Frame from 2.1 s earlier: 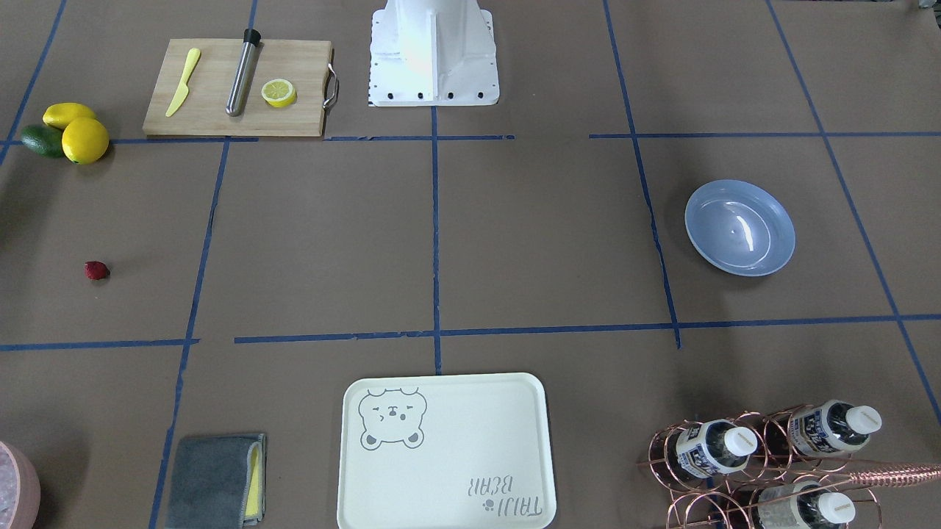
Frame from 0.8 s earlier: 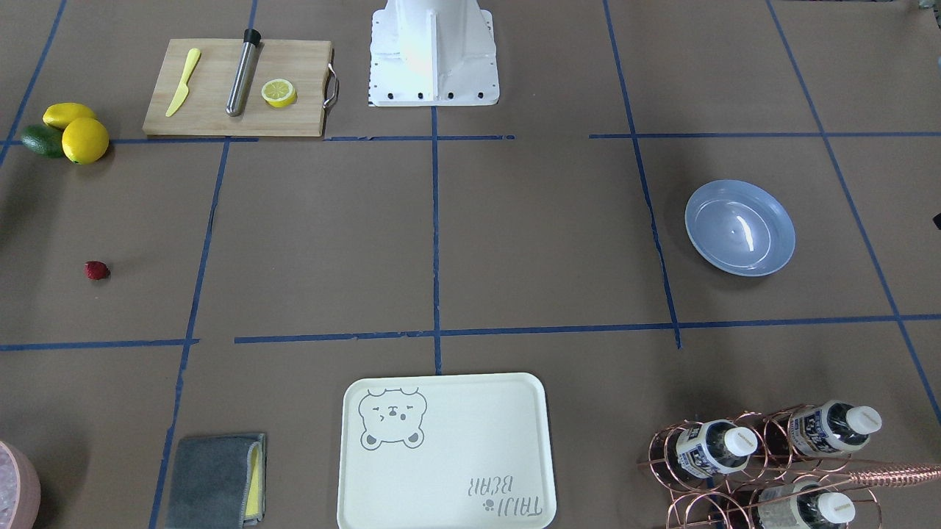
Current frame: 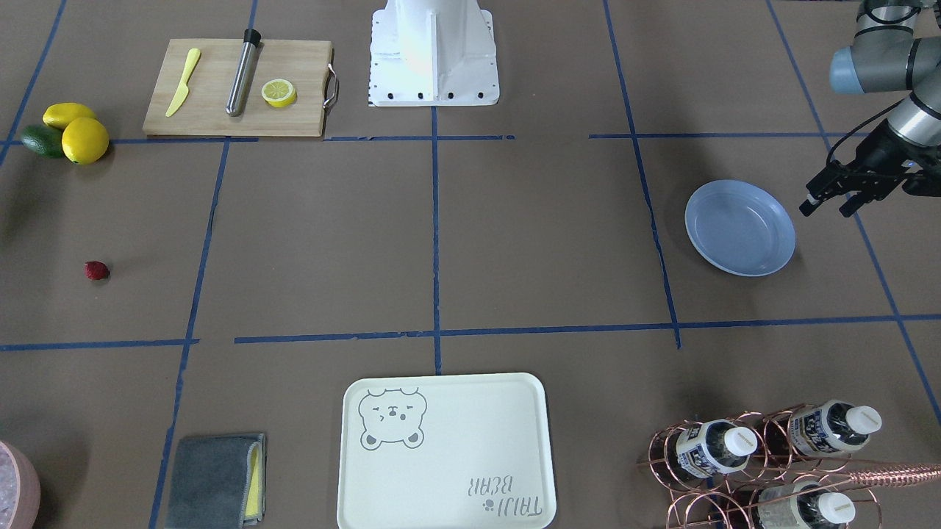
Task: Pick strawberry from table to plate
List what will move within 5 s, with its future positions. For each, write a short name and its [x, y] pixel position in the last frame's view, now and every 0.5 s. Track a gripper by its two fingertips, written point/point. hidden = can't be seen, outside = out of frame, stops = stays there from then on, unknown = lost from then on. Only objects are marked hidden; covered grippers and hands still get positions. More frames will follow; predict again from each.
blue plate: [740, 228] [732, 223] [725, 218] [718, 213] [637, 221] [549, 229] [468, 236] [443, 226] stops
robot's left gripper: [841, 214]/[803, 212] [802, 220]/[767, 220] [788, 226]/[768, 226] [768, 214]/[766, 214] [760, 200]/[758, 200] [641, 228]/[640, 228] [520, 222]/[517, 222] [494, 213]/[492, 213] [490, 204]/[476, 206] [523, 194]/[481, 199] [566, 208]/[522, 212]
robot's right gripper: outside outside outside outside outside outside [5, 263]/outside [21, 260]/outside [31, 259]/outside [57, 260]/outside [101, 261]/[44, 265]

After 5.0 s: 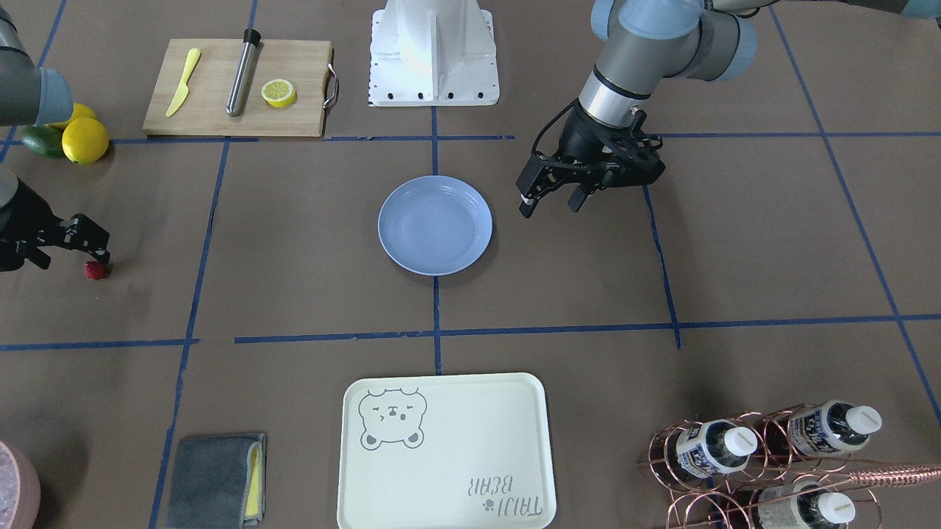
red strawberry: [97, 270] [97, 270] [111, 268] [135, 263] [166, 257] [285, 239] [404, 221] [434, 227] [449, 237] [471, 238] [472, 238]
robot's left gripper: [570, 208]/[525, 213] [585, 209]/[540, 214] [586, 211]/[542, 216] [589, 211]/[545, 216] [648, 221]/[601, 226] [774, 237]/[718, 240] [879, 238]/[813, 236] [903, 240]/[836, 237] [904, 241]/[837, 238] [907, 244]/[840, 242] [932, 246]/[864, 241]
robot's right gripper: [104, 262]/[48, 266] [119, 269]/[66, 273] [114, 273]/[82, 275] [104, 272]/[85, 274] [189, 257]/[168, 260] [365, 219]/[345, 221] [430, 222]/[412, 223] [447, 232]/[430, 233] [458, 229]/[426, 231] [449, 219]/[396, 221] [334, 219]/[271, 224]

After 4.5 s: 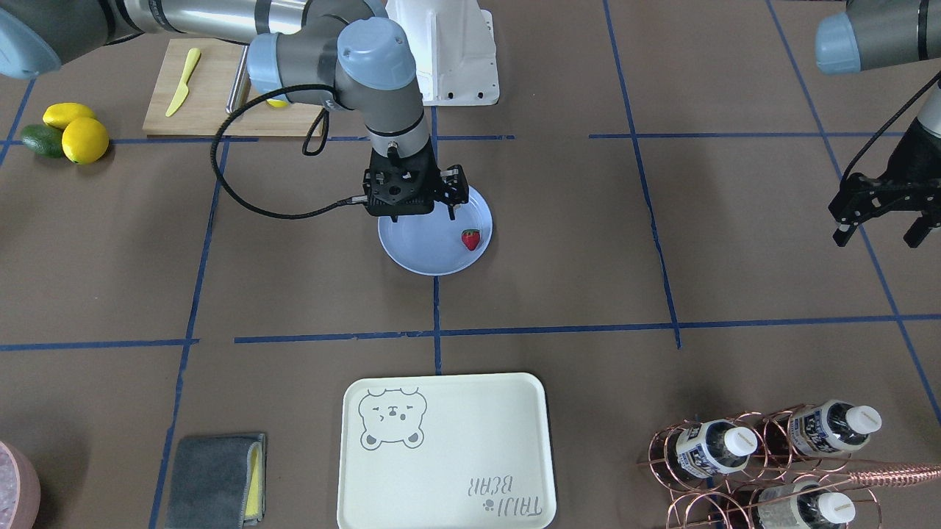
robot's left gripper: [907, 244]/[840, 242] [930, 246]/[863, 242] outside outside outside outside outside stops
robot's right gripper: [451, 219]/[398, 222] [338, 219]/[276, 223] [138, 232]/[64, 246] outside outside outside outside stops

